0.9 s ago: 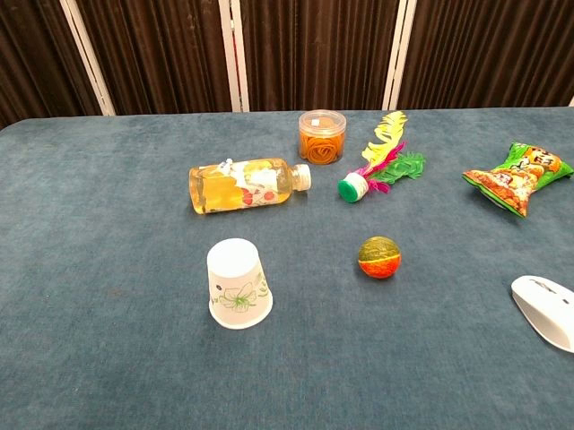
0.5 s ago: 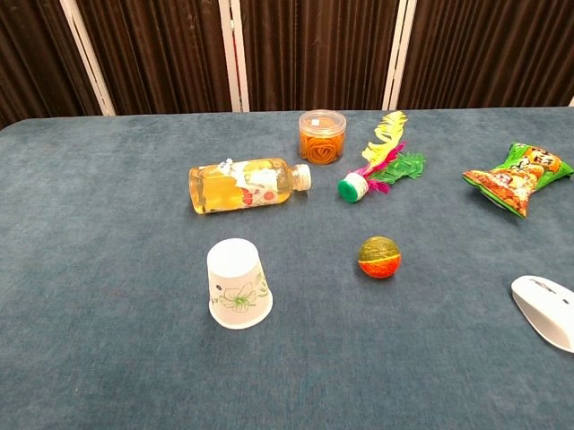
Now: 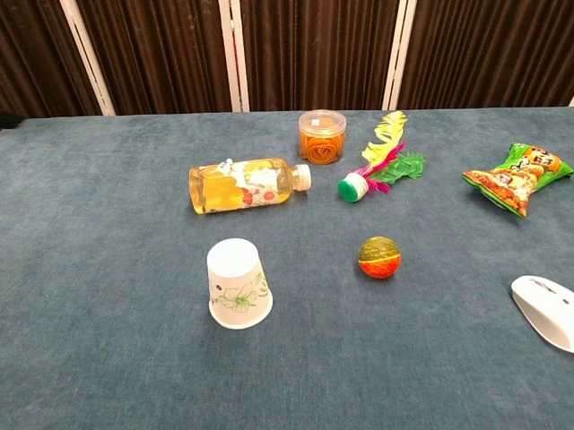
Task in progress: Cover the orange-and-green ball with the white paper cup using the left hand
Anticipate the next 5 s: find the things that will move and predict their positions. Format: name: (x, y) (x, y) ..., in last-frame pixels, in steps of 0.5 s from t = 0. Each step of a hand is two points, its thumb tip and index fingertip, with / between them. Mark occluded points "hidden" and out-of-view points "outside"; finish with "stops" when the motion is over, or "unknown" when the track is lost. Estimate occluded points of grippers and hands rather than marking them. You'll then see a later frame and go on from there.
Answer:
white paper cup with flower print: (239, 284) (239, 284) (239, 284) (239, 284) (239, 281) (287, 228) (350, 205) (389, 219) (388, 241) (375, 250) (375, 250)
left robot hand: (0, 228)/(22, 121) (109, 244)/(171, 143) (184, 280)/(239, 192) (220, 288)/(264, 212) (229, 282)/(265, 221) (291, 224)/(320, 159) (365, 199)/(384, 135) (407, 215)/(422, 152) (390, 245)/(409, 171) (355, 263)/(381, 175) outside

